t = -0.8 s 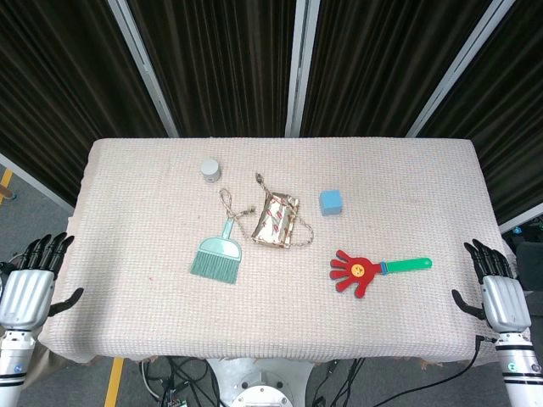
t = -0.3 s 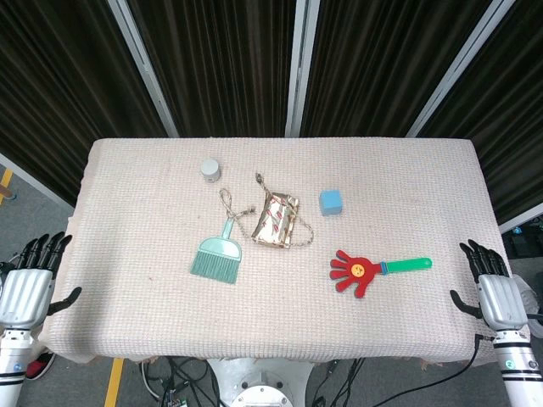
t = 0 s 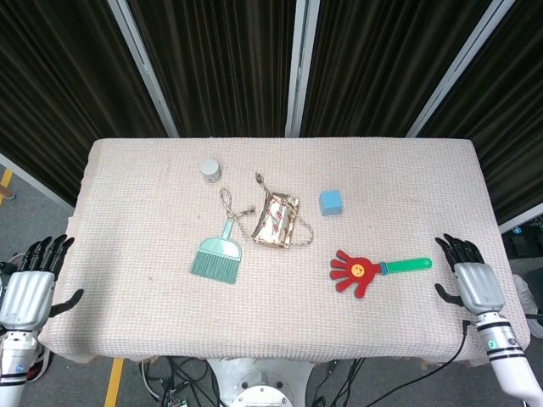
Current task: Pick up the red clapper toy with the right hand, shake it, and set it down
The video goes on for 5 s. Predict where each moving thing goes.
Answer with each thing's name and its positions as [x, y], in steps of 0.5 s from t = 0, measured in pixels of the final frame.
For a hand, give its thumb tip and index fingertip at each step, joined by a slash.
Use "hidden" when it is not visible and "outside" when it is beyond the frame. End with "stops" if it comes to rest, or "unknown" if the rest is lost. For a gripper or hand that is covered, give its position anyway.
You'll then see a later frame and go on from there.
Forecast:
red hand-shaped clapper toy: [373, 271] [373, 271] [373, 271] [373, 271] [371, 268] [370, 263] [371, 256] [370, 251] [366, 243] stops
right robot hand: [436, 285]/[436, 238] [393, 278]/[383, 245] [379, 277]/[371, 258] [378, 276]/[372, 262] [375, 273]/[370, 259] [373, 267]/[370, 254] [374, 261]/[372, 248] [372, 258]/[372, 246] [370, 254]/[372, 240] [368, 254]/[369, 241] [366, 252]/[367, 238]

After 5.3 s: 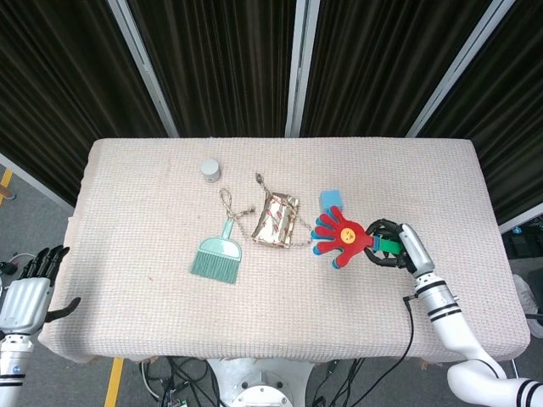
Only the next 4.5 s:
red hand-shaped clapper toy: [362, 240] [385, 215] [366, 248] [372, 243] [394, 215] [388, 225] [375, 245] [375, 252] [369, 261] [367, 269]
right robot hand: [365, 249]/[367, 234] [384, 242]/[387, 226] [368, 255]/[368, 242] [374, 250]/[374, 237] [392, 237]/[395, 222] [389, 242]/[391, 228] [379, 252]/[379, 239] [376, 258]/[376, 245] [372, 267]/[372, 246] [378, 272]/[380, 221]

